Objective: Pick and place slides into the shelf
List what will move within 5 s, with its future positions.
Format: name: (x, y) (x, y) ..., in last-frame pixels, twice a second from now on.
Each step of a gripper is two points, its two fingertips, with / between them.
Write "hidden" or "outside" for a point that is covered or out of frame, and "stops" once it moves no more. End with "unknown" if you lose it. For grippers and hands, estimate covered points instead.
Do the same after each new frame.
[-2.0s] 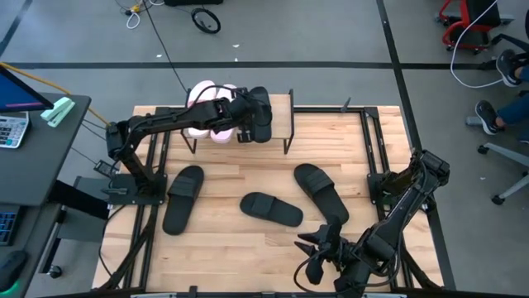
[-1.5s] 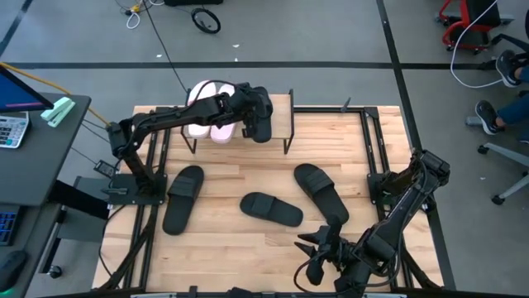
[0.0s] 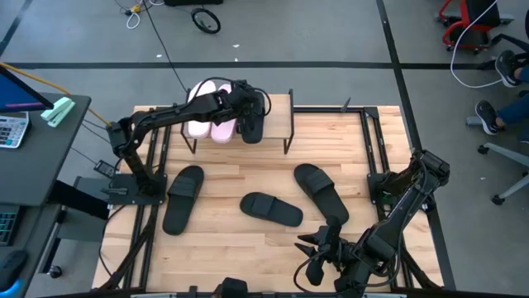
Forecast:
robot's left gripper: (250, 104)/(250, 104) (250, 96)/(250, 97) (247, 95)/(248, 101) (249, 97)/(251, 108) (248, 115)/(251, 126) (220, 148)/(223, 159) (217, 150)/(220, 161) (213, 151)/(217, 162) stops
robot's right gripper: (295, 244)/(298, 237) (295, 244)/(298, 237) (295, 244)/(298, 237) (295, 244)/(298, 237) (295, 244)/(298, 237) (282, 237)/(284, 231) (269, 217)/(271, 211) (267, 219)/(266, 213) (269, 215)/(267, 210) (269, 209)/(268, 204) (266, 198)/(266, 195)

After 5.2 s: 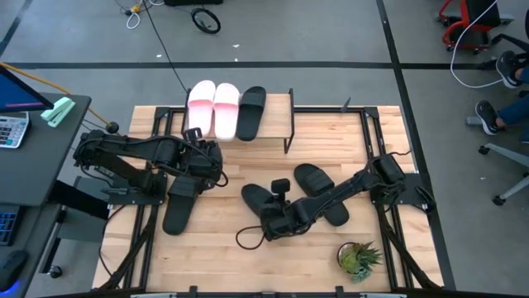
black slide sandal: (269, 206) (274, 150) (281, 106) (277, 103) stops
robot's left gripper: (210, 151)/(212, 161) (201, 146)/(205, 157) (189, 138)/(194, 150) stops
robot's right gripper: (268, 198)/(269, 197) (284, 144)/(284, 143) (290, 103)/(290, 103) (284, 97)/(284, 96) (284, 99)/(285, 98) (284, 100)/(284, 99) (282, 102)/(283, 101) (282, 103)/(284, 100) (276, 105)/(279, 101) (279, 95)/(282, 91) (279, 95)/(280, 94)

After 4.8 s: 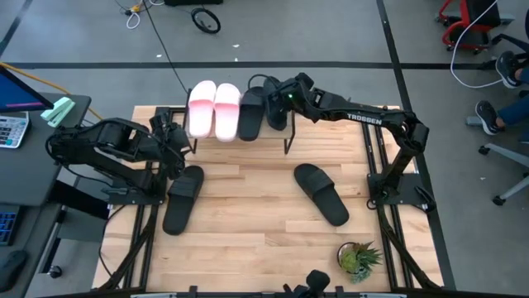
robot's left gripper: (186, 138)/(190, 149) (186, 138)/(190, 150) (186, 138)/(190, 150) (186, 138)/(190, 149) (186, 138)/(190, 150) (187, 138)/(191, 149) (187, 138)/(191, 149) (187, 138)/(191, 149) (184, 139)/(188, 150) (195, 167)/(197, 177) (220, 175)/(222, 185)
robot's right gripper: (279, 94)/(281, 92) (279, 97)/(279, 97) (267, 104)/(267, 104) (273, 110)/(273, 110) (272, 104)/(272, 104) (269, 102)/(269, 102) (275, 107)/(275, 107) (277, 113)/(277, 113) (261, 135)/(261, 135) (260, 215)/(260, 215) (261, 219)/(261, 219)

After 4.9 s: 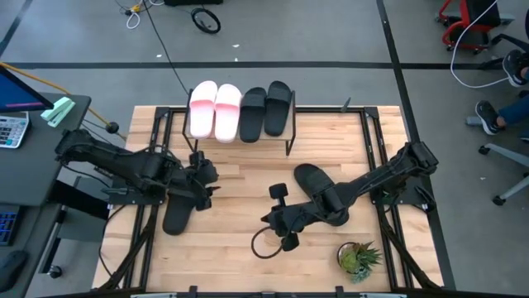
black slide sandal: (183, 199) (183, 199) (183, 199) (183, 199) (184, 199) (199, 199) (215, 191) (219, 191) stops
robot's left gripper: (219, 176)/(220, 187) (191, 183)/(193, 192) (186, 188)/(187, 197) (187, 189)/(189, 199) (187, 184)/(189, 192) (200, 191)/(201, 192) (215, 174)/(215, 174) (216, 167)/(219, 174) (219, 185)/(222, 195) (223, 220)/(222, 231) (225, 216)/(226, 224)
robot's right gripper: (262, 221)/(262, 221) (259, 212)/(259, 211) (259, 210)/(259, 209) (258, 207)/(258, 207) (259, 207)/(259, 207) (258, 202)/(258, 202) (257, 196)/(257, 195) (257, 195)/(257, 195) (256, 191)/(256, 191) stops

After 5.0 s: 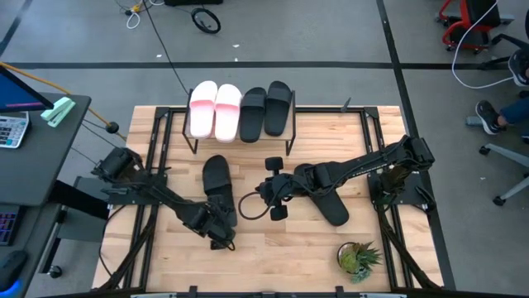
black slide sandal: (219, 190) (212, 183) (216, 175) (212, 165) (210, 154) (209, 144) (207, 139) (212, 136) stops
robot's left gripper: (225, 216)/(226, 224) (215, 206)/(215, 207) (222, 194)/(222, 194) (217, 197)/(217, 197) (211, 177)/(211, 177) (210, 164)/(210, 164) (210, 164)/(209, 168) (209, 163)/(209, 163) (209, 157)/(207, 164) (216, 175)/(216, 188) (209, 179)/(209, 191)
robot's right gripper: (256, 190)/(256, 190) (257, 190)/(257, 190) (257, 190)/(257, 190) (257, 190)/(257, 190) (257, 190)/(257, 190) (257, 190)/(257, 190) (257, 190)/(257, 190) (257, 190)/(257, 190) (257, 190)/(257, 190) (258, 188)/(257, 188) (301, 214)/(301, 213)

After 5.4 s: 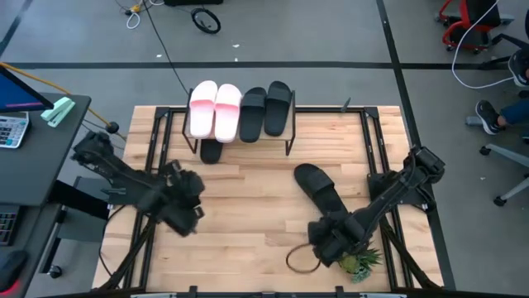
black slide sandal: (322, 194) (322, 194) (322, 194) (322, 194) (320, 192) (289, 196) (258, 190) (253, 162) (248, 139) (246, 138) (244, 137)
robot's left gripper: (196, 177)/(202, 188) (182, 193)/(188, 205) (185, 191)/(190, 202) (187, 188)/(191, 199) (187, 187)/(192, 199) (187, 187)/(192, 199) (186, 190)/(189, 202) stops
robot's right gripper: (318, 226)/(318, 226) (333, 218)/(333, 214) (339, 228)/(338, 221) (339, 227)/(337, 220) (333, 224)/(333, 223) (287, 221)/(287, 221) (260, 211)/(260, 211) (242, 175)/(242, 175) (242, 158)/(242, 158) (234, 162)/(234, 161) (232, 167)/(234, 165)

